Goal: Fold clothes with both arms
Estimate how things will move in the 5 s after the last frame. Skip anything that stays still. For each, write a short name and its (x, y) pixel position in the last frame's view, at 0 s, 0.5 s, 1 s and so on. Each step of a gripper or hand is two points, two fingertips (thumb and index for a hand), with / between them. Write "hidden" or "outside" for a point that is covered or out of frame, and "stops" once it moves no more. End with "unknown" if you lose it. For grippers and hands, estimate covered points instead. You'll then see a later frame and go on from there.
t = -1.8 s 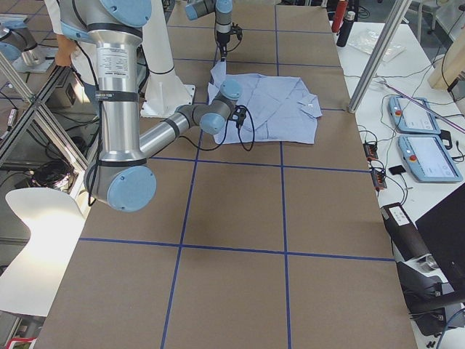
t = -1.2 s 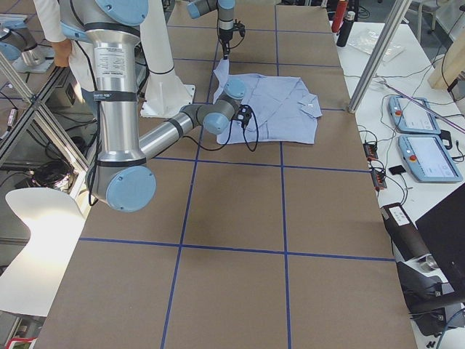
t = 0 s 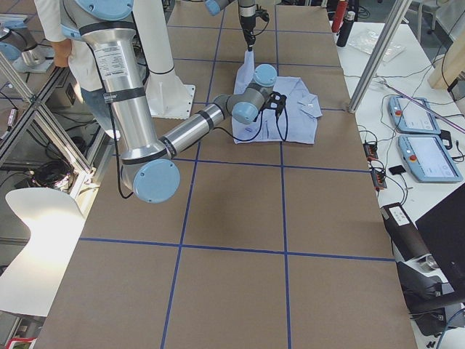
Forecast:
light blue shirt: (274, 107) (278, 107) (281, 106) (282, 106) (283, 105) (284, 105) (284, 105) (284, 106) stops
robot's left gripper: (250, 52)/(250, 52) (267, 54)/(267, 54) (277, 57)/(277, 57) (284, 59)/(284, 59) (290, 58)/(290, 58) (291, 59)/(291, 59) (291, 59)/(291, 59) (289, 58)/(293, 61) (287, 54)/(294, 60) stops
robot's right gripper: (255, 117)/(255, 117) (275, 117)/(275, 117) (287, 118)/(287, 118) (293, 119)/(293, 119) (297, 122)/(297, 122) (299, 121)/(299, 121) (301, 124)/(301, 124) (304, 121)/(301, 129) (296, 114)/(289, 130) (267, 118)/(262, 133) (259, 126)/(253, 141)

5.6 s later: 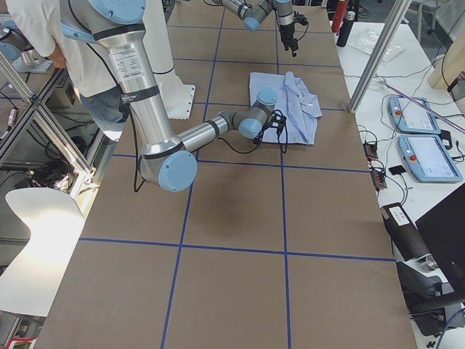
light blue shirt: (284, 109) (284, 109) (284, 109) (281, 111) (268, 118) (251, 124) (233, 130) (230, 131) stops
human hand on the left: outside outside outside outside outside (19, 45)/(15, 51) (9, 43)/(6, 49) (8, 45)/(3, 49) (7, 47)/(1, 50) (6, 50)/(1, 51) (10, 57)/(5, 57)
human hand on the right: outside outside outside outside outside (50, 55)/(51, 63) (21, 61)/(21, 70) (23, 66)/(25, 74) (25, 70)/(28, 77) (22, 70)/(25, 77) outside
robot's left gripper: (287, 52)/(294, 57) (287, 51)/(294, 57) (287, 51)/(294, 56) (287, 51)/(294, 56) (287, 50)/(293, 55) (286, 48)/(293, 54) (284, 49)/(290, 54) (258, 62)/(263, 68) (225, 81)/(229, 86) (228, 86)/(233, 90) (235, 86)/(240, 91)
robot's right gripper: (261, 130)/(257, 144) (259, 132)/(256, 142) (258, 133)/(256, 140) (257, 135)/(257, 135) (241, 134)/(241, 134) (203, 137)/(202, 137) (176, 128)/(176, 128) (206, 110)/(200, 120) (242, 91)/(235, 109) (246, 90)/(240, 109) (247, 91)/(241, 110)

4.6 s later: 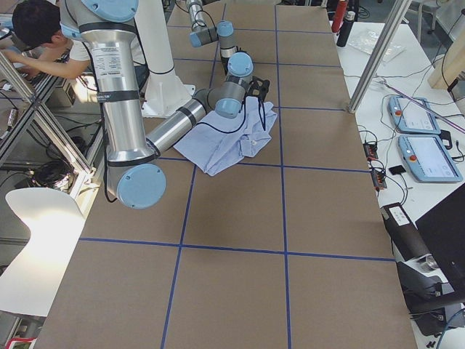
light blue shirt: (227, 132) (227, 132) (227, 132) (227, 132) (233, 129) (246, 120) (258, 114) (267, 111) stops
human hand on the left: (6, 51)/(1, 51) (11, 59)/(7, 59) (13, 63)/(9, 62) (14, 64)/(9, 63) (16, 66)/(11, 67) (19, 69)/(16, 73) (19, 69)/(15, 74) (16, 67)/(11, 71) (16, 63)/(11, 67) (16, 60)/(11, 64) (21, 61)/(17, 66)
human hand on the right: (21, 70)/(25, 77) outside outside outside outside outside outside (41, 55)/(39, 62) outside outside outside
robot's left gripper: (231, 86)/(236, 91) (236, 86)/(241, 91) (236, 87)/(240, 92) (237, 90)/(240, 93) (241, 91)/(241, 91) (265, 82)/(265, 82) (298, 84)/(298, 84) (309, 83)/(310, 83) (307, 76)/(312, 79) (289, 60)/(295, 64) (279, 49)/(284, 54)
robot's right gripper: (247, 90)/(240, 109) (247, 91)/(241, 110) (247, 92)/(241, 110) (249, 93)/(242, 111) (250, 94)/(243, 112) (251, 94)/(245, 112) (253, 94)/(247, 113) (254, 95)/(249, 114) (256, 93)/(252, 111) (257, 93)/(256, 108) (263, 99)/(266, 111)

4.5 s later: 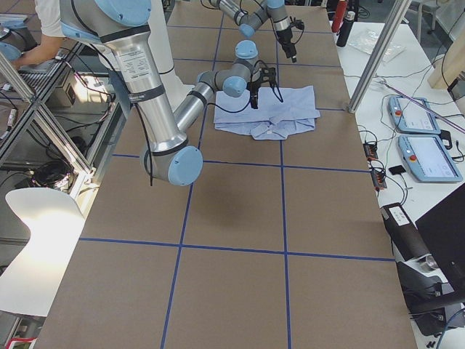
human hand on the left: (16, 60)/(11, 64) (21, 61)/(17, 66) (27, 62)/(24, 67) (31, 60)/(28, 66) (31, 52)/(27, 56) (31, 43)/(27, 46) (30, 39)/(25, 42) (29, 46)/(25, 51) (40, 39)/(37, 44) outside outside
human hand on the right: outside outside outside (39, 34)/(41, 39) (37, 32)/(38, 37) (35, 30)/(34, 35) (33, 30)/(31, 35) (31, 35)/(29, 40) (36, 28)/(36, 35) outside outside
robot's left gripper: (289, 59)/(294, 63) (279, 49)/(284, 54) (279, 50)/(283, 54) (278, 50)/(282, 55) (278, 51)/(282, 55) (278, 51)/(282, 55) (277, 51)/(281, 55) (269, 58)/(272, 62) (243, 75)/(247, 80) (228, 83)/(231, 88) (222, 85)/(224, 90)
robot's right gripper: (257, 93)/(256, 108) (263, 99)/(267, 111) (265, 107)/(270, 117) (263, 112)/(268, 120) (263, 116)/(269, 123) (268, 125)/(276, 132) (272, 134)/(281, 142) (264, 118)/(272, 129) (253, 107)/(257, 121) (247, 102)/(250, 117) (246, 100)/(248, 115)

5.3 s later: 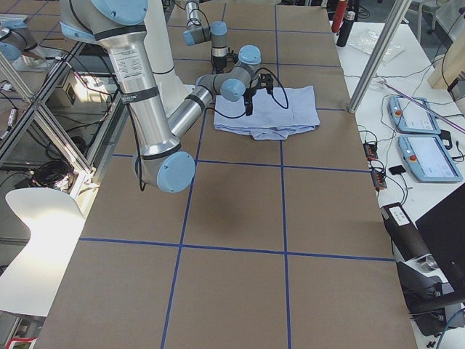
robot's right gripper: (246, 99)/(248, 115) (246, 99)/(248, 114) (246, 99)/(248, 114) (244, 96)/(243, 112) (233, 95)/(227, 109) (223, 103)/(214, 115) (222, 111)/(212, 122) (220, 115)/(210, 125) (219, 117)/(209, 127) stops

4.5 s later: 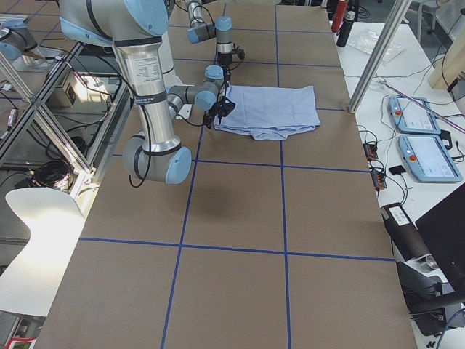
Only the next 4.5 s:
light blue shirt: (267, 112) (267, 112) (267, 112) (268, 112) (267, 111) (258, 110) (242, 107) (227, 104) (228, 104) (231, 104)
robot's left gripper: (227, 88)/(227, 88) (227, 88)/(227, 88) (227, 88)/(227, 88) (227, 88)/(227, 88) (226, 86)/(227, 86) (221, 78)/(221, 78) (201, 66)/(201, 66) (189, 54)/(189, 54) (203, 53)/(203, 53) (229, 61)/(229, 61)
robot's right gripper: (219, 119)/(209, 128) (219, 119)/(210, 128) (219, 121)/(214, 125) (220, 121)/(220, 121) (221, 114)/(220, 115) (210, 104)/(210, 104) (195, 92)/(195, 92) (188, 80)/(188, 80) (204, 84)/(204, 85) (227, 91)/(227, 91)

